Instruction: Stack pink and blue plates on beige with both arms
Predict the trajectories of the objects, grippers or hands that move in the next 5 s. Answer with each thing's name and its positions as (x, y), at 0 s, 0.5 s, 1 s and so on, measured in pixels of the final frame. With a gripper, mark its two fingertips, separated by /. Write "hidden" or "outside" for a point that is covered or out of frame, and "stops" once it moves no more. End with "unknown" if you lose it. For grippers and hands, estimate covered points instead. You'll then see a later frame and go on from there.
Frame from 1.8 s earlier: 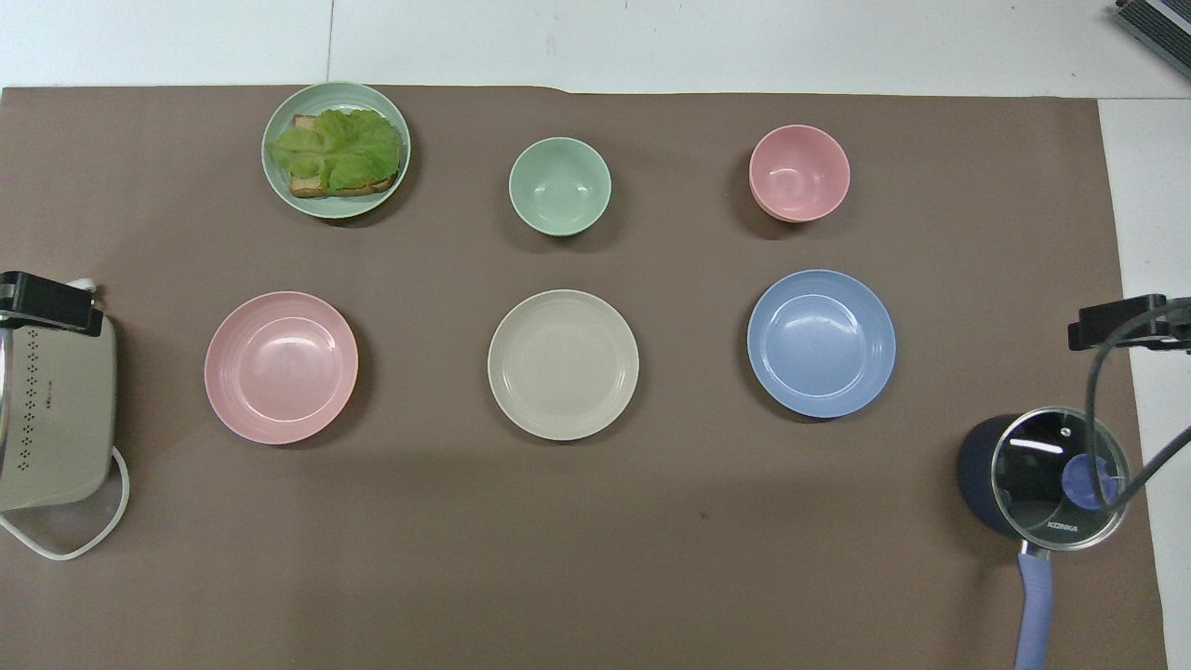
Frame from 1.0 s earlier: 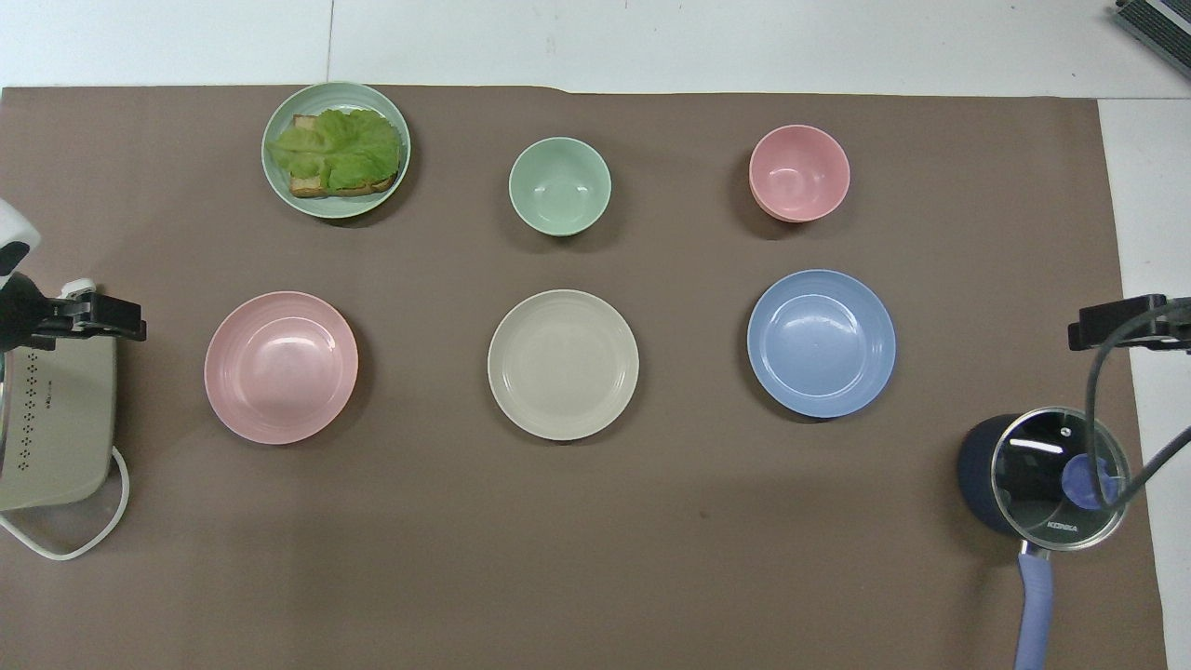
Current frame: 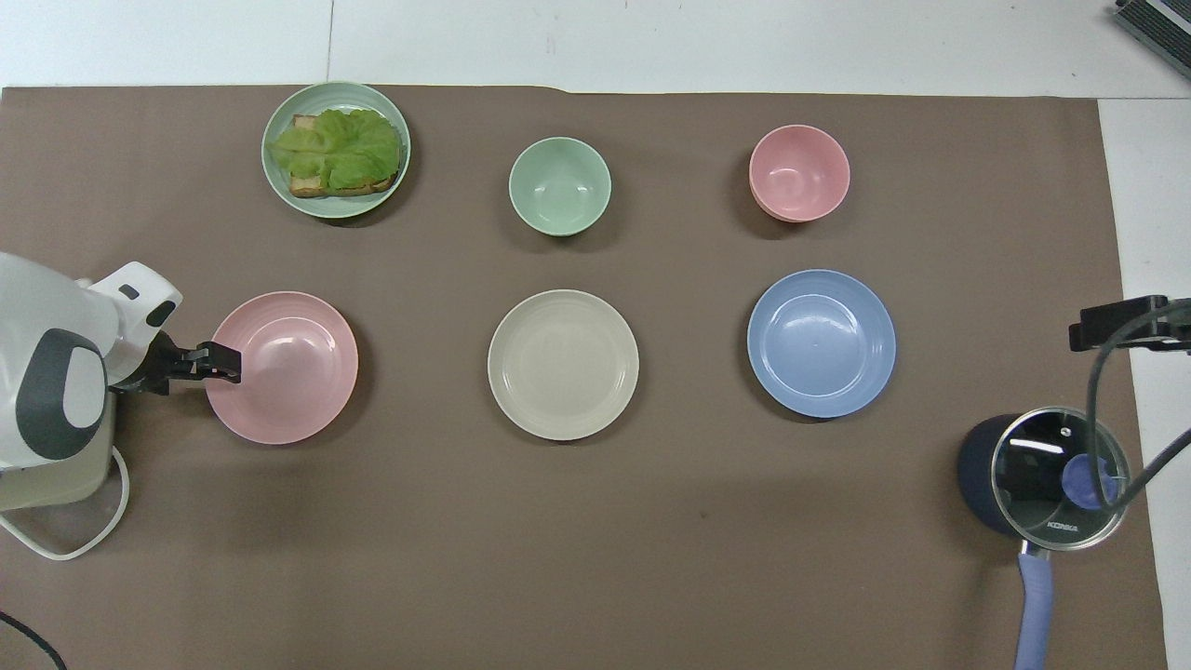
pink plate: (281, 367) (278, 370) (270, 367) (356, 342) (507, 337) (554, 356) (561, 362) stops
blue plate: (821, 342) (821, 342) (821, 342) (821, 342) (821, 342) (821, 342) (821, 342) (821, 342) (821, 342) (822, 353) (839, 363)
robot's left gripper: (232, 373)/(164, 384) (219, 390)/(192, 396) (180, 387)/(177, 387) (252, 364)/(249, 365) (423, 361)/(421, 362) (487, 383)/(485, 384) (494, 381)/(480, 387) (475, 351)/(406, 375) (269, 297)/(179, 311) (164, 297)/(63, 303) (138, 307)/(30, 310)
robot's right gripper: (1189, 341)/(1080, 337) (1189, 341)/(1080, 337) outside/(1083, 337) outside/(1083, 338) (1189, 346)/(1080, 341) (1072, 332)/(984, 329) (958, 321)/(888, 323) (925, 345)/(863, 349) (917, 357)/(867, 358) (890, 356)/(886, 356) (917, 355)/(914, 356)

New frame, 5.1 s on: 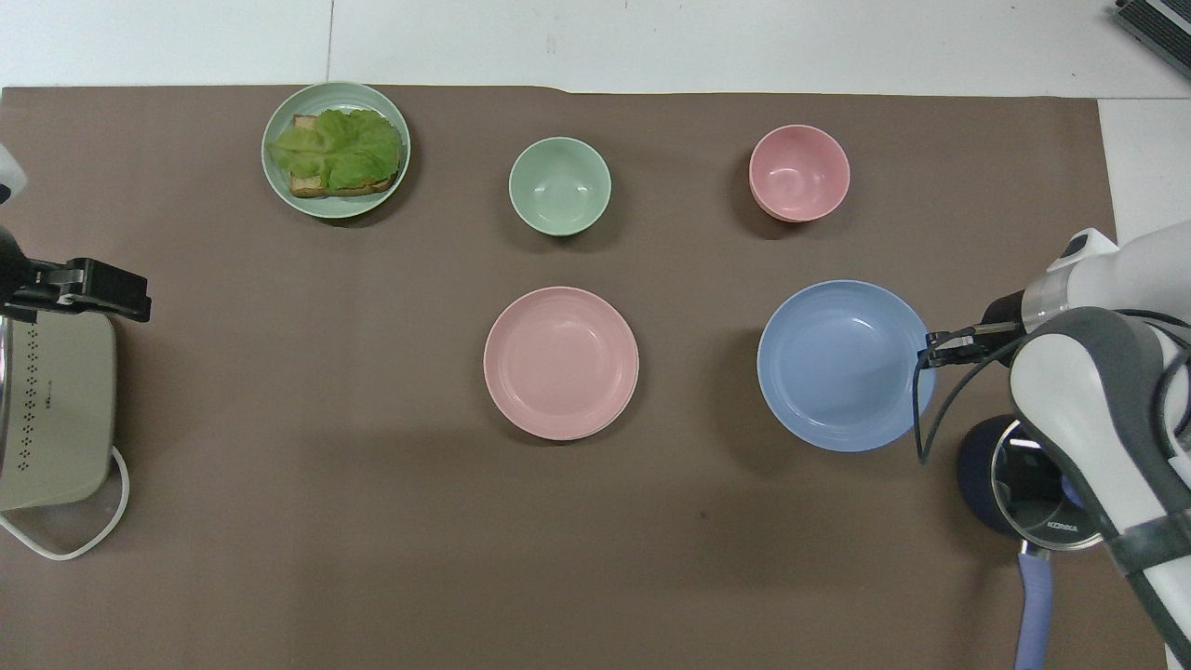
blue plate: (845, 365) (765, 377) (656, 378) (582, 388) (570, 399) (566, 396) (566, 385) (570, 377) stops
robot's right gripper: (925, 359)/(922, 360) (855, 373)/(852, 373) (724, 388)/(720, 388) (655, 401)/(652, 401) (647, 409)/(644, 408) (637, 403)/(634, 403) (646, 390)/(643, 390) (644, 378)/(641, 378) (663, 373)/(622, 373) (767, 316)/(696, 316) (910, 296)/(823, 294)

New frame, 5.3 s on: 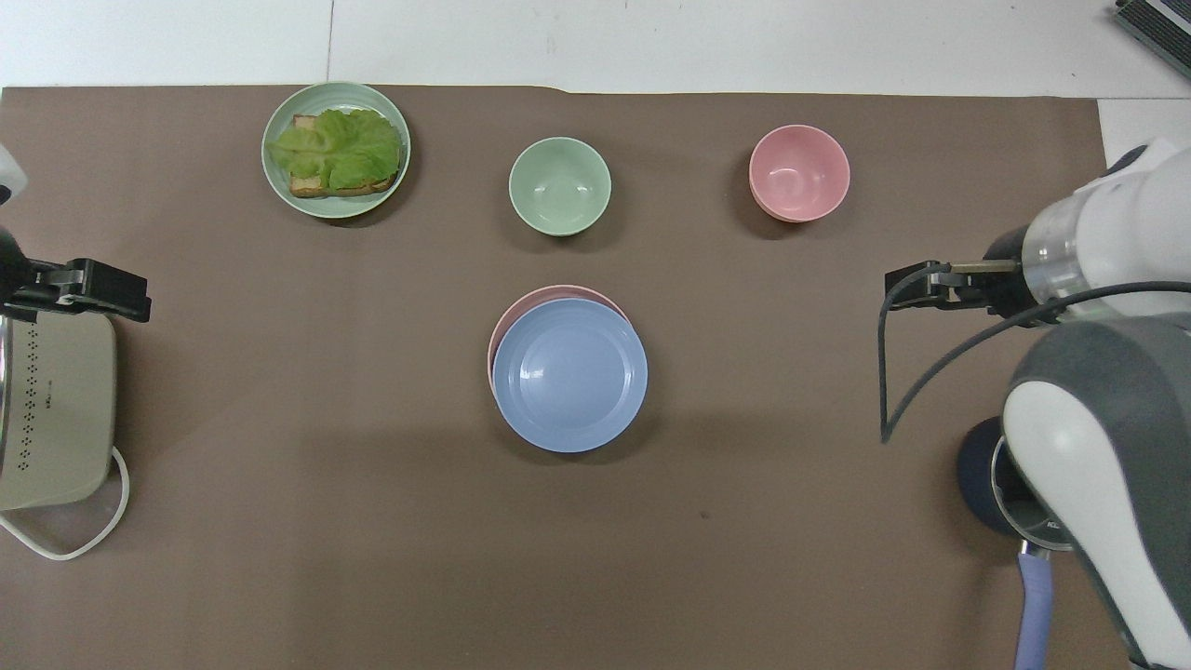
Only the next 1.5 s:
robot's right gripper: (986, 302)/(894, 299) (1095, 314)/(999, 310) (1181, 314)/(1072, 309) (1186, 329)/(1073, 326)

